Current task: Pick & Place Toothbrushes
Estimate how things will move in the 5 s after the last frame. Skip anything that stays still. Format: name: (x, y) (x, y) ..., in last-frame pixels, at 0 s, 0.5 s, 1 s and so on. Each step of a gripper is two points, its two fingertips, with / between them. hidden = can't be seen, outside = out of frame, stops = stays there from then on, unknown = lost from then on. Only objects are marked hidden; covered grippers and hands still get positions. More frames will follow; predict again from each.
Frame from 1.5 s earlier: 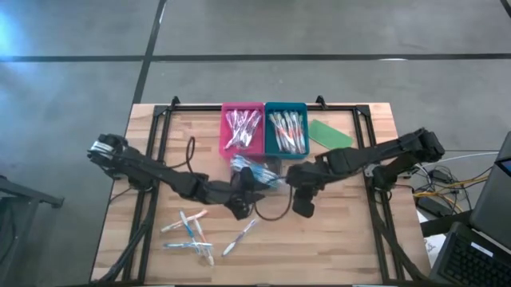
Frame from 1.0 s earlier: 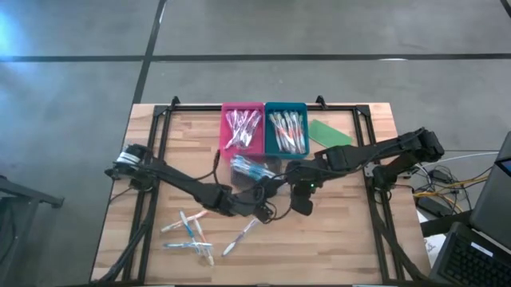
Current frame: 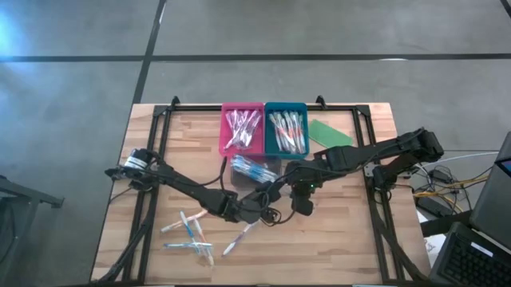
blue wrapped toothbrush: (269, 180) (265, 177) (260, 173) stops
robot's left gripper: (283, 182)/(282, 183) (268, 172)/(268, 173) (240, 163)/(239, 165) (242, 162)/(241, 164) (244, 159)/(243, 161) (245, 159)/(243, 163) (240, 145)/(235, 156) (242, 147)/(242, 161) (239, 142)/(241, 157) (224, 138)/(230, 151) (221, 142)/(226, 155)
robot's right gripper: (291, 197)/(291, 196) (292, 205)/(293, 196) (293, 205)/(295, 192) (294, 199)/(295, 188) (294, 198)/(296, 187) (293, 198)/(295, 185) (295, 197)/(297, 186) (294, 196)/(296, 187) (283, 206)/(283, 197) (281, 200)/(281, 193) (284, 192)/(285, 188)

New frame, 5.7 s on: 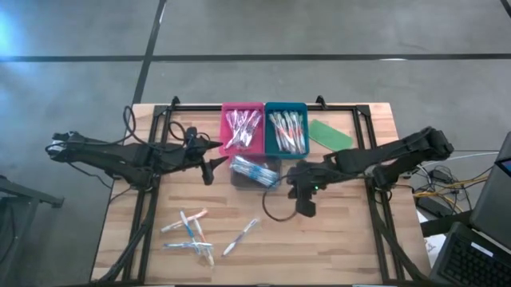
blue wrapped toothbrush: (190, 233) (190, 233) (190, 233) (190, 233) (190, 233) (190, 233) (190, 233) (190, 233) (193, 233) (201, 233) (205, 235)
robot's left gripper: (223, 143)/(228, 156) (223, 145)/(228, 158) (223, 154)/(228, 166) (218, 172)/(219, 187) (206, 191)/(206, 205) (195, 204)/(196, 217) (190, 210)/(192, 222) (189, 210)/(191, 222) (195, 216)/(195, 222) (213, 205)/(212, 207) (234, 200)/(234, 201)
robot's right gripper: (289, 200)/(289, 199) (285, 212)/(285, 209) (291, 218)/(291, 217) stops

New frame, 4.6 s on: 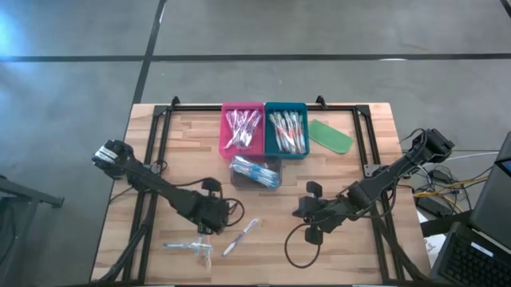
orange wrapped toothbrush: hidden hidden (232, 185) (246, 183) (254, 182) (258, 178) (261, 175) (266, 172) (273, 164) (282, 145) (290, 127)
robot's left gripper: (217, 205)/(217, 206) (233, 199)/(232, 200) (237, 193)/(236, 192) (253, 198)/(253, 198) (260, 192)/(259, 192) (264, 190)/(263, 190) (267, 187)/(266, 186) (268, 189)/(266, 188) (265, 185)/(264, 188) (260, 183)/(259, 189) (255, 178)/(255, 184)
robot's right gripper: (293, 215)/(293, 215) (293, 215)/(293, 215) (286, 196)/(286, 196) (268, 198)/(269, 195) (263, 198)/(262, 189) (260, 187)/(261, 179) (260, 183)/(260, 178) (261, 181)/(261, 180) (276, 158)/(276, 158) (285, 133)/(286, 132) (301, 122)/(301, 122)

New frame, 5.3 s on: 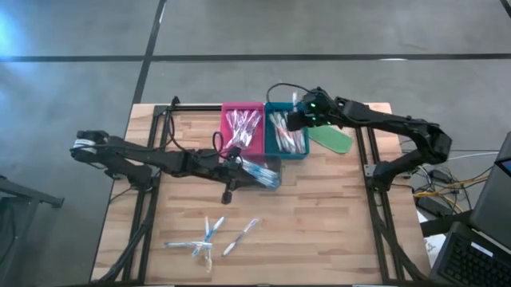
orange wrapped toothbrush: (295, 116) (286, 128) (283, 132) stops
robot's left gripper: (256, 178)/(255, 183) (255, 178)/(255, 184) (255, 179)/(254, 184) (255, 179)/(254, 184) (255, 179)/(254, 184) (255, 179)/(254, 184) (254, 179)/(254, 184) (242, 195)/(241, 201) (204, 233)/(201, 238) (189, 243)/(185, 248) (186, 239)/(184, 245)
robot's right gripper: (294, 119)/(295, 119) (287, 125)/(288, 124) (283, 133)/(283, 132) (282, 133)/(285, 132) (279, 128)/(286, 126) (271, 118)/(278, 115) (277, 116)/(280, 113) (292, 141)/(292, 141) (304, 149)/(304, 149) stops

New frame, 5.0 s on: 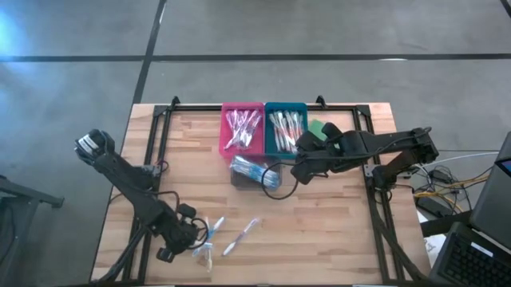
blue wrapped toothbrush: (188, 245) (189, 244) (190, 244) (197, 240) (224, 228) (244, 219) (246, 199) (245, 204) (253, 208) (256, 207) (258, 205)
robot's left gripper: (186, 239)/(184, 245) (186, 241)/(183, 246) (188, 243)/(186, 246) (194, 239)/(193, 241) (229, 226)/(228, 228) (250, 214)/(250, 215) (254, 193)/(253, 195) (250, 202)/(249, 204) (263, 206)/(262, 207) (267, 206)/(266, 208) (268, 204)/(266, 209)
robot's right gripper: (304, 149)/(304, 149) (303, 149)/(303, 149) (303, 148)/(303, 148) (305, 148)/(305, 148) (306, 159)/(307, 159) (301, 179)/(301, 179) (286, 184)/(288, 180) (267, 203)/(269, 191) (265, 208)/(267, 197) (265, 203)/(265, 198) (265, 202)/(265, 200)

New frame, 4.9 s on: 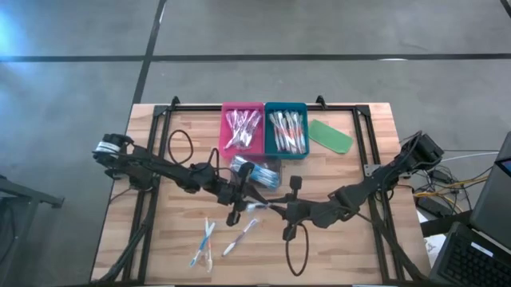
blue wrapped toothbrush: (258, 206) (260, 194) (263, 181) (263, 177) (263, 178) (263, 179) (263, 179) (262, 178) (256, 174) stops
robot's left gripper: (267, 205)/(266, 208) (263, 188)/(261, 202) (249, 177)/(246, 184) (265, 182)/(259, 183) (269, 174)/(264, 175) (265, 172)/(264, 173) (264, 172)/(264, 173) (257, 169)/(257, 169) (244, 168)/(244, 169) (242, 161)/(241, 162) (244, 163)/(243, 164)
robot's right gripper: (265, 202)/(265, 200) (270, 194)/(271, 193) (281, 194)/(282, 193) (280, 194)/(281, 193) (280, 193)/(281, 193) (280, 193)/(281, 193) (280, 193)/(281, 192) (282, 195)/(285, 188) (288, 194)/(292, 183) (291, 186)/(295, 177) (294, 185)/(298, 177)

